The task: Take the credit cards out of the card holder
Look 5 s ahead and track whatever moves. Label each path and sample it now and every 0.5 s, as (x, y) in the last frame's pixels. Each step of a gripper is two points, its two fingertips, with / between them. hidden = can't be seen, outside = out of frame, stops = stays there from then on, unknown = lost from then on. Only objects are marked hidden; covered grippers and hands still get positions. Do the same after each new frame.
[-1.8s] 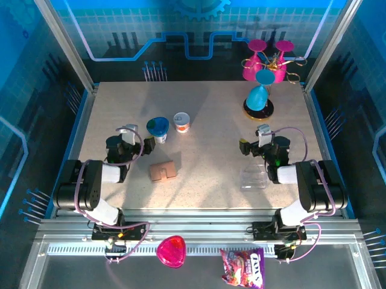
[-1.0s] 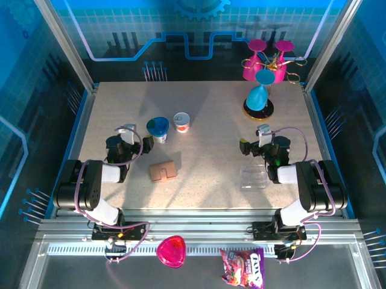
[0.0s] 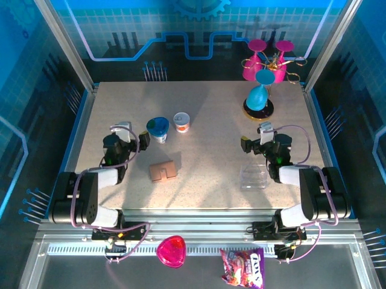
clear acrylic card stand: (253, 177) (253, 177) (253, 177) (253, 177) (253, 177) (255, 177) (253, 177) (250, 175) (247, 174) (229, 154) (207, 131)
robot's left gripper: (126, 131)/(145, 132) (118, 128)/(138, 124) (122, 129)/(141, 124) (126, 129)/(145, 127) (124, 131)/(143, 129) (123, 132)/(142, 129) stops
robot's right gripper: (244, 137)/(262, 131) (247, 134)/(267, 130) (252, 147)/(270, 149) (257, 161)/(269, 166) (263, 166)/(269, 169) (263, 167)/(268, 168) (263, 167)/(266, 168) (263, 168)/(265, 169) (262, 168)/(262, 168) (246, 153)/(246, 153) (220, 131)/(220, 131)

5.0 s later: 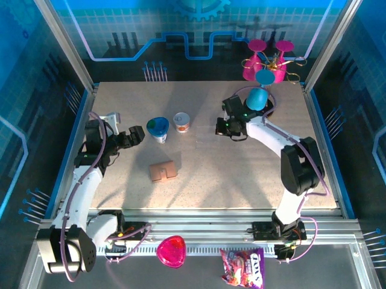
clear acrylic card stand: (207, 131) (206, 135) (205, 138) stops
pinkish-brown leather card holder: (163, 171) (163, 171) (163, 171) (163, 171) (163, 171) (163, 171) (168, 173) (171, 174) (173, 175) (173, 175) (178, 174)
robot's left gripper: (123, 135)/(141, 130) (123, 135)/(141, 130) (123, 135)/(141, 130) (134, 142)/(150, 136) (153, 160)/(168, 155) (154, 164)/(170, 161) (158, 170)/(174, 167) (164, 181)/(181, 180) (161, 172)/(181, 170) (163, 175)/(184, 174) (170, 174)/(188, 173)
robot's right gripper: (220, 130)/(220, 130) (216, 131)/(216, 131) (214, 131)/(217, 131) (213, 123)/(217, 124) (215, 133)/(219, 133) (216, 135)/(220, 136) (217, 137)/(221, 138) stops

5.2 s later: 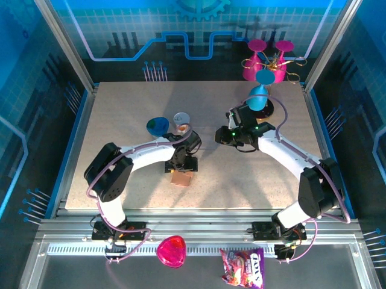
pinkish-brown leather card holder: (183, 173) (188, 174) (190, 178) stops
robot's left gripper: (174, 170)/(191, 170) (180, 171)/(198, 170) (179, 180)/(197, 176) (181, 185)/(198, 180) (172, 176)/(181, 169) (166, 173)/(172, 166) (166, 174)/(172, 167) (165, 174)/(172, 167) (168, 176)/(175, 169) (181, 180)/(185, 176) (183, 177)/(187, 174)
robot's right gripper: (217, 138)/(222, 139) (219, 139)/(224, 140) (213, 152)/(217, 153) (209, 159)/(214, 159) (197, 170)/(202, 169) (188, 176)/(194, 174) (190, 179)/(196, 177) (188, 179)/(194, 177) (191, 178)/(194, 177) (193, 177)/(194, 177) (198, 174)/(201, 174)

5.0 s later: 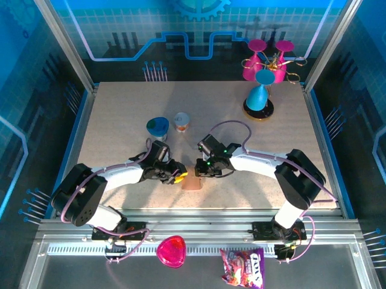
pinkish-brown leather card holder: (191, 178) (191, 178) (191, 178) (192, 175) (194, 168) (193, 169) (196, 171) (201, 171) (204, 171) stops
black credit card: hidden hidden hidden hidden (192, 167) (191, 169) (194, 172) (198, 172) stops
robot's left gripper: (183, 177)/(187, 174) (182, 178)/(186, 174) (182, 177)/(186, 173) (171, 167)/(176, 161) (167, 165)/(175, 157) (170, 167)/(178, 159) (184, 169)/(192, 164) (196, 168)/(202, 164) (211, 171)/(216, 168) (212, 171)/(217, 168) (210, 167)/(215, 164)
robot's right gripper: (198, 174)/(200, 174) (201, 173)/(205, 173) (202, 175)/(204, 175) (204, 168)/(205, 168) (199, 159)/(199, 159) (197, 161)/(198, 161) (211, 162)/(211, 162) (220, 164)/(221, 164) (224, 166)/(230, 166) (219, 163)/(222, 163) (217, 170)/(219, 171)

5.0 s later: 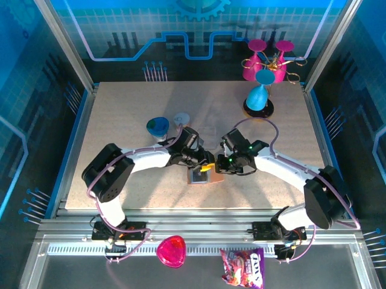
robot's left gripper: (211, 167)/(215, 164) (199, 170)/(204, 167) (193, 175)/(197, 172) (191, 175)/(195, 172) (192, 172)/(196, 169) (195, 168)/(199, 166) (198, 169)/(200, 168) stops
robot's right gripper: (217, 170)/(219, 171) (217, 173)/(219, 173) (212, 169)/(214, 169) (214, 175)/(216, 175) (212, 168)/(215, 168) (205, 160)/(208, 161) (205, 168)/(209, 169) (204, 171)/(207, 171) (204, 172)/(208, 173) (207, 170)/(211, 171) (210, 172)/(213, 173)

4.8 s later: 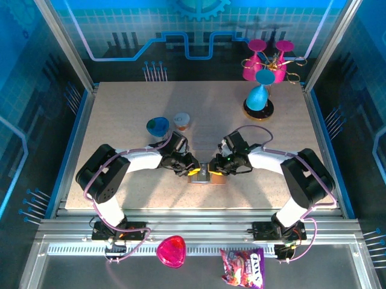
black credit card: (203, 173) (203, 173) (203, 172) (206, 172) (210, 170) (213, 168) (212, 159) (210, 151) (207, 141) (204, 135) (204, 137)
robot's left gripper: (197, 171)/(199, 170) (196, 171)/(198, 170) (196, 171)/(198, 170) (196, 171)/(198, 170) (193, 171)/(195, 170) (192, 171)/(194, 170) (188, 164)/(191, 161) (179, 163)/(183, 160) (172, 166)/(176, 163) stops
robot's right gripper: (210, 171)/(213, 172) (208, 172)/(211, 173) (207, 171)/(208, 172) (211, 172)/(212, 172) (213, 170)/(214, 170) (215, 167)/(216, 167) (215, 156)/(215, 156) (213, 149)/(213, 149) (209, 137)/(209, 137) (204, 131)/(204, 131) (205, 136)/(205, 136)

